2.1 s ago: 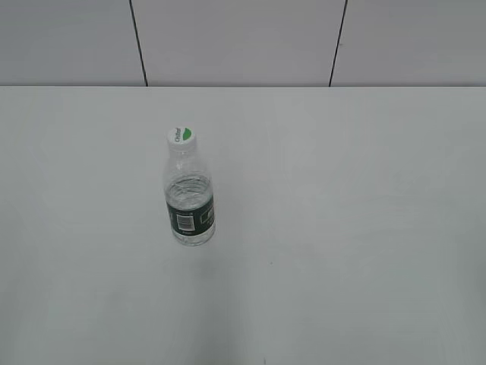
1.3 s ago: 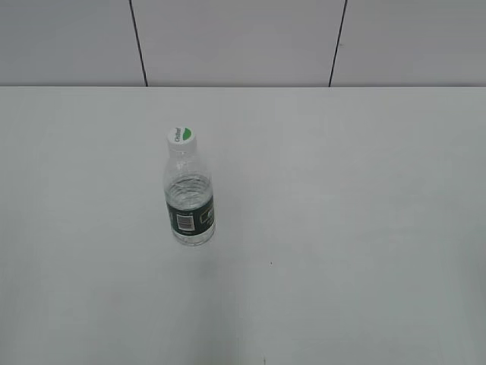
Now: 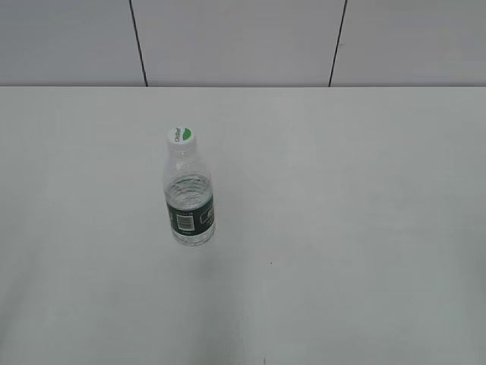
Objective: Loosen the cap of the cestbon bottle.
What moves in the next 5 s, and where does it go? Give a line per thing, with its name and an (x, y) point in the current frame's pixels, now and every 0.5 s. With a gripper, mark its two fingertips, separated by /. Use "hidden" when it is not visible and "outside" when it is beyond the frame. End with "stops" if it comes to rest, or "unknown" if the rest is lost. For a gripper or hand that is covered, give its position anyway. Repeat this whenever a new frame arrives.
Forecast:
robot's left gripper: outside outside outside outside (58, 157)/(83, 166) (134, 199)/(145, 223) (176, 190)/(187, 221) (192, 188)/(205, 218) (194, 196)/(203, 216) stops
robot's right gripper: outside outside outside (472, 49)/outside (460, 63)/outside (460, 63)/outside (460, 62)/outside (460, 63)/outside (479, 45)/outside outside (458, 74)/outside

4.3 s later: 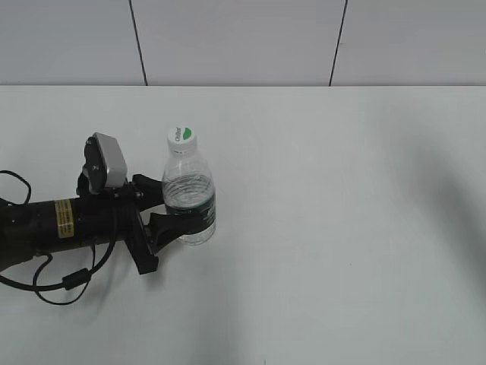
white and green bottle cap: (182, 138) (182, 138) (182, 138) (182, 138) (183, 140) (184, 141) (184, 142) (184, 142) (182, 139) (170, 118) (172, 108)
robot's right gripper: outside outside (382, 81)/(416, 80) (266, 108)/(299, 100) (165, 122)/(200, 110) (165, 151)/(197, 138) (175, 150)/(197, 141) (189, 151)/(194, 131) (195, 148)/(180, 129) (181, 127)/(167, 105) (159, 114)/(183, 104)

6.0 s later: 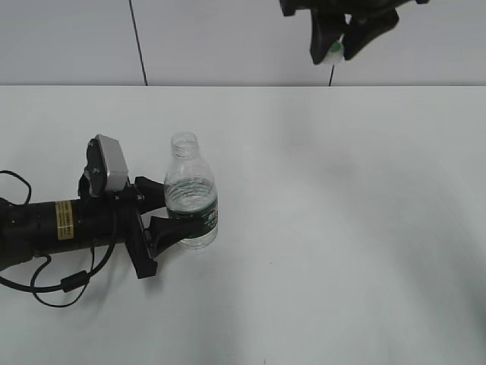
white and green bottle cap: (331, 52) (332, 162) (320, 211) (319, 214) (318, 216) stops
robot's left gripper: (197, 200)/(205, 221) (195, 197)/(204, 216) (195, 196)/(204, 215) (194, 197)/(203, 216) (165, 215)/(178, 241) (110, 163)/(133, 185) outside/(31, 166) outside/(4, 133) outside outside outside
robot's right gripper: (320, 63)/(344, 58) (321, 168)/(343, 165) (309, 218)/(329, 215) (299, 229)/(339, 223) (300, 208)/(339, 203) (324, 162)/(363, 147) (355, 115)/(397, 94) (439, 101)/outside outside outside outside

